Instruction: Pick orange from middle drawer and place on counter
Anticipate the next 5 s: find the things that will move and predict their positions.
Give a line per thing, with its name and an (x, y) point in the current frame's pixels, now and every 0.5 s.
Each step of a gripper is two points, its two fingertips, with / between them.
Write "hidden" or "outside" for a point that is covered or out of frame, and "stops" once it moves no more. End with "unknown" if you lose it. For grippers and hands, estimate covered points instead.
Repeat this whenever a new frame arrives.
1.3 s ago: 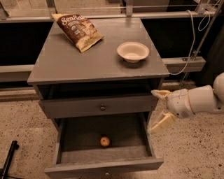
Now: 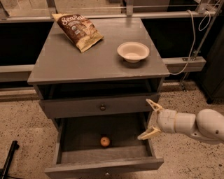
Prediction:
white gripper with yellow fingers: (146, 100)/(139, 138) (139, 105)/(135, 143) (133, 110)/(131, 148) (121, 123)/(122, 162) (114, 130)/(114, 167) (111, 127)/(109, 161) (109, 126)/(105, 158) (109, 126)/(103, 157) (110, 127)/(102, 157) (104, 132)/(99, 152) (101, 136)/(98, 147)

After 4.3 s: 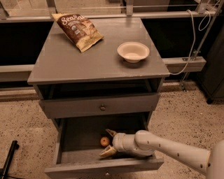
small orange: (105, 142) (104, 142) (105, 136) (107, 123) (113, 105) (111, 106) (108, 101) (97, 79) (91, 65) (94, 62) (93, 61)
white gripper with yellow fingers: (106, 130)/(100, 155) (101, 135)/(98, 148) (101, 130)/(99, 140) (104, 117)/(102, 128) (108, 98)/(107, 110) (106, 100)/(106, 113) (101, 94)/(102, 108) (89, 72)/(91, 88) (83, 59)/(85, 74) (89, 55)/(87, 68) (88, 54)/(86, 67)

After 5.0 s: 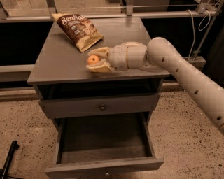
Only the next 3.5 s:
small orange: (93, 61) (89, 60) (85, 60) stops
white gripper with yellow fingers: (88, 54)/(86, 67) (85, 54)/(82, 65) (83, 53)/(77, 63) (85, 54)/(79, 62) (84, 54)/(78, 62) (90, 50)/(76, 67) (96, 47)/(75, 73) (101, 38)/(81, 71)

